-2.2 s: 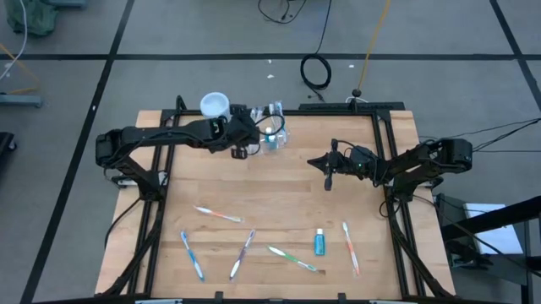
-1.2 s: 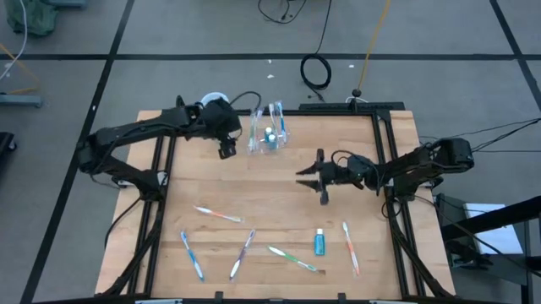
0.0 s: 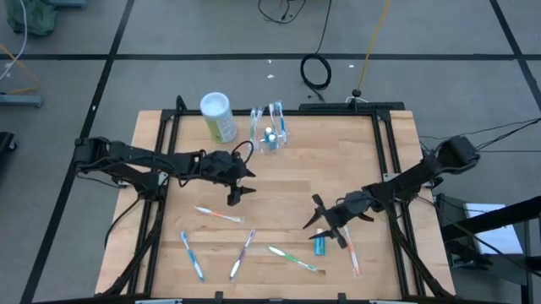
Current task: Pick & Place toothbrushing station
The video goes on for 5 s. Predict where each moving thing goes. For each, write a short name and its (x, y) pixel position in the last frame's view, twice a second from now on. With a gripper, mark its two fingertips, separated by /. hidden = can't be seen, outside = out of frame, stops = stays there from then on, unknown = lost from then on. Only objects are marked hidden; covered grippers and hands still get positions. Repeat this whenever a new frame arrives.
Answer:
orange and white toothbrush: (351, 248) (351, 248) (351, 248) (351, 248) (350, 248) (349, 240) (336, 205) (314, 153) (294, 132) (285, 126) (280, 124)
robot's right gripper: (308, 237)/(304, 228) (306, 222)/(305, 213) (333, 224)/(335, 219) (350, 236)/(353, 231) (344, 234)/(348, 229) (342, 234)/(342, 232) (312, 208)/(312, 207) (311, 136)/(312, 135) (284, 111)/(285, 110) (282, 119)/(282, 118) (282, 120)/(284, 117)

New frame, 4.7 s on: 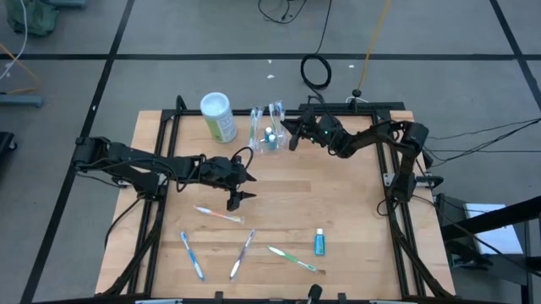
small blue mouthwash bottle: (320, 242) (320, 242) (320, 242) (320, 242) (320, 242) (319, 242) (317, 248) (315, 251) (315, 251) (315, 248) (311, 233)
robot's right gripper: (282, 121)/(283, 120) (284, 120)/(287, 116) (311, 162)/(314, 157) (324, 207)/(327, 202) (325, 220)/(329, 218) (319, 230)/(323, 228) (315, 239)/(318, 236) (314, 243)/(310, 236) (312, 246)/(308, 237) (311, 250)/(305, 238) (305, 222)/(302, 210)

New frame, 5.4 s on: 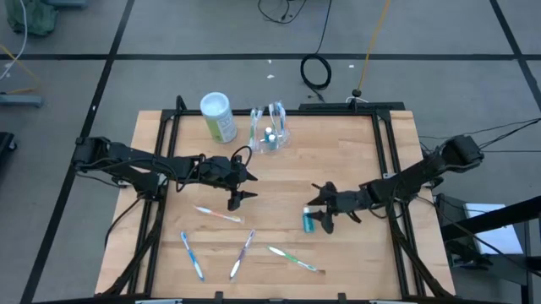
small blue mouthwash bottle: (308, 220) (308, 220) (308, 221) (309, 224) (311, 227) (311, 227) (311, 227) (309, 223) (308, 219) (298, 202) (296, 193)
robot's left gripper: (258, 180)/(257, 195) (258, 180)/(257, 195) (258, 180)/(258, 195) (258, 180)/(258, 195) (258, 180)/(258, 195) (258, 180)/(257, 195) (258, 180)/(258, 194) (258, 177)/(258, 192) (259, 176)/(259, 191) (266, 171)/(267, 185) (273, 170)/(276, 182)
robot's right gripper: (306, 214)/(307, 204) (305, 211)/(310, 202) (304, 213)/(308, 206) (304, 212)/(306, 209) (305, 216)/(305, 213) (316, 217)/(312, 207) (318, 227)/(310, 217) (319, 227)/(311, 219) (315, 220)/(311, 217) (304, 195)/(301, 194) (301, 187)/(299, 185)

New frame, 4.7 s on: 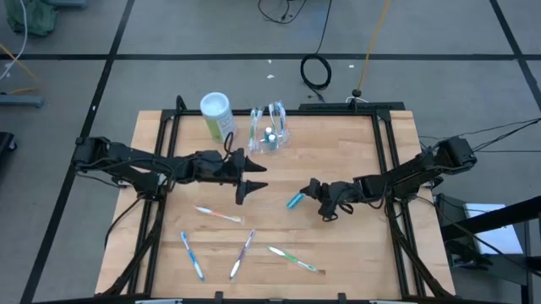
small blue mouthwash bottle: (297, 198) (295, 190) (295, 189) (295, 189) hidden hidden hidden hidden hidden (263, 131) (262, 130)
robot's left gripper: (267, 170)/(268, 184) (284, 174)/(287, 185) (295, 183)/(298, 194) (298, 180)/(302, 189) (298, 182)/(300, 187) (298, 182)/(299, 187) (292, 164)/(294, 168) (282, 125)/(284, 129) (276, 125)/(279, 129) (266, 122)/(270, 125) (263, 124)/(268, 127)
robot's right gripper: (303, 192)/(301, 191) (301, 184)/(299, 182) (301, 182)/(298, 181) (300, 182)/(298, 181) (301, 182)/(298, 180) (303, 175)/(301, 172) (307, 165)/(307, 159) stops

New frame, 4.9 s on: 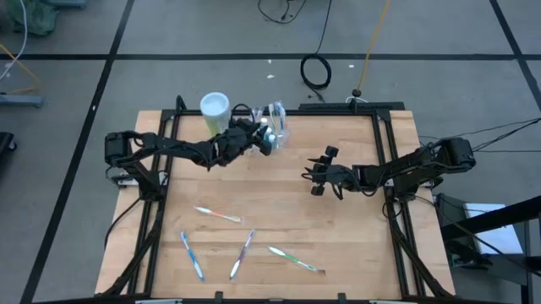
robot's left gripper: (264, 124)/(268, 126) (265, 126)/(269, 128) (261, 125)/(266, 127) (263, 123)/(267, 125) (262, 124)/(266, 126) (262, 124)/(267, 126) (263, 124)/(269, 128) (262, 122)/(269, 126) (264, 142)/(268, 149) (241, 184)/(242, 191) (236, 204)/(236, 211)
robot's right gripper: (305, 166)/(308, 159) (305, 166)/(308, 159) (304, 166)/(307, 159) (304, 166)/(307, 159) (304, 166)/(307, 159) (304, 166)/(307, 159) (305, 162)/(308, 155) (299, 157)/(302, 150) (297, 159)/(300, 153) (296, 163)/(299, 157) (297, 164)/(299, 158)

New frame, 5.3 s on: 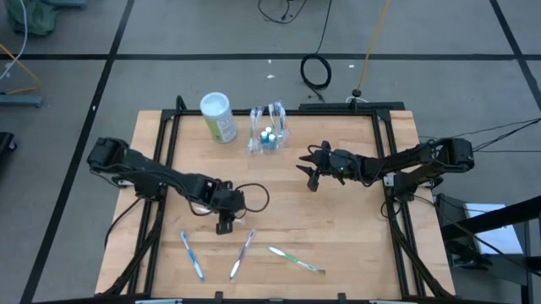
orange and white toothbrush: (218, 215) (218, 215) (221, 212) (232, 180) (243, 148) (250, 130) stops
robot's left gripper: (236, 209)/(236, 218) (233, 213)/(233, 225) (237, 212)/(237, 216) (257, 159)/(258, 161) (263, 115)/(263, 115) (251, 122)/(251, 122) (250, 128)/(252, 130) (247, 127)/(253, 131) (248, 137)/(253, 144) (254, 158)/(257, 167) (254, 159)/(257, 168)
robot's right gripper: (297, 164)/(299, 158) (297, 165)/(300, 159) (297, 165)/(300, 159) (298, 166)/(301, 160) (298, 166)/(301, 160) (298, 166)/(301, 160) (298, 166)/(301, 160) (298, 166)/(301, 160) (298, 167)/(301, 160) (296, 163)/(299, 157) (297, 217)/(294, 205)

